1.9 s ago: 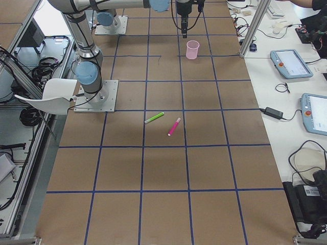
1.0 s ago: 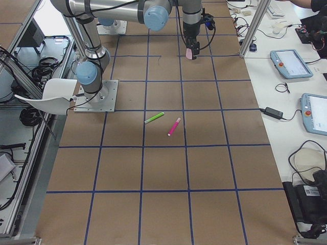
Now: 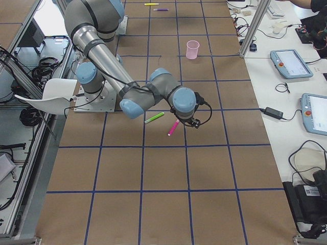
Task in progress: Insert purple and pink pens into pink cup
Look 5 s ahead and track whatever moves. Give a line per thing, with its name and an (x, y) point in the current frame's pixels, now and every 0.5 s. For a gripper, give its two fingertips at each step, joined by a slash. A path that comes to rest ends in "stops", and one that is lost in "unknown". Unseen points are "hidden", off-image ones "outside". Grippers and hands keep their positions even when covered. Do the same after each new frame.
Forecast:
pink pen: (174, 127) (174, 127) (174, 127) (174, 127) (174, 127) (174, 127) (174, 126) (175, 119) (178, 102) (182, 86) (185, 66)
robot's left gripper: outside outside/(168, 0) (166, 2)/(166, 6) (166, 5)/(166, 9) (165, 7)/(165, 11) (165, 7)/(166, 11) (165, 9)/(165, 11) (165, 10)/(166, 10) (167, 8)/(167, 8) (167, 6)/(168, 7) (169, 4)/(169, 5)
robot's right gripper: (179, 115)/(193, 124) (174, 127)/(187, 134) (169, 129)/(182, 134) (166, 128)/(179, 133) (168, 129)/(176, 132) (169, 129)/(175, 132) (170, 130)/(175, 132) (171, 131)/(174, 132) (175, 126)/(178, 127) (183, 94)/(186, 95) (183, 59)/(185, 60)

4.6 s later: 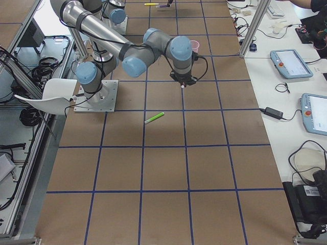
pink pen: (182, 82) (186, 60) (190, 39) (190, 39) (191, 43) (192, 45) stops
purple pen: (163, 6) hidden hidden hidden hidden hidden hidden hidden hidden (194, 22) (195, 28)
robot's left gripper: (168, 6)/(168, 7) (170, 3)/(170, 4) outside/(172, 1) outside outside outside outside outside outside (202, 13)/(203, 13) (202, 24)/(202, 25)
robot's right gripper: (183, 84)/(186, 85) (184, 52)/(186, 53) (188, 39)/(191, 39) (186, 41)/(189, 42) (189, 40)/(191, 41) (189, 41)/(193, 41) (188, 35)/(199, 37) (190, 35)/(200, 41) (186, 39)/(191, 46) (178, 35)/(181, 44) (177, 34)/(178, 43)

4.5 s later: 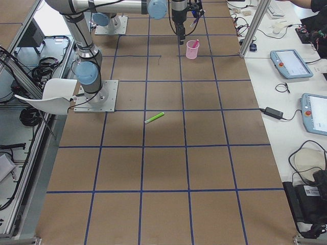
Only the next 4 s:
purple pen: (194, 22) (195, 28) (196, 34) (197, 39) (195, 43) (194, 47) stops
robot's left gripper: (202, 13)/(203, 13) (202, 24)/(202, 25) (203, 28)/(203, 29) (203, 33)/(203, 34) (200, 36)/(200, 37) (201, 32)/(201, 37) (201, 11)/(201, 18) outside outside

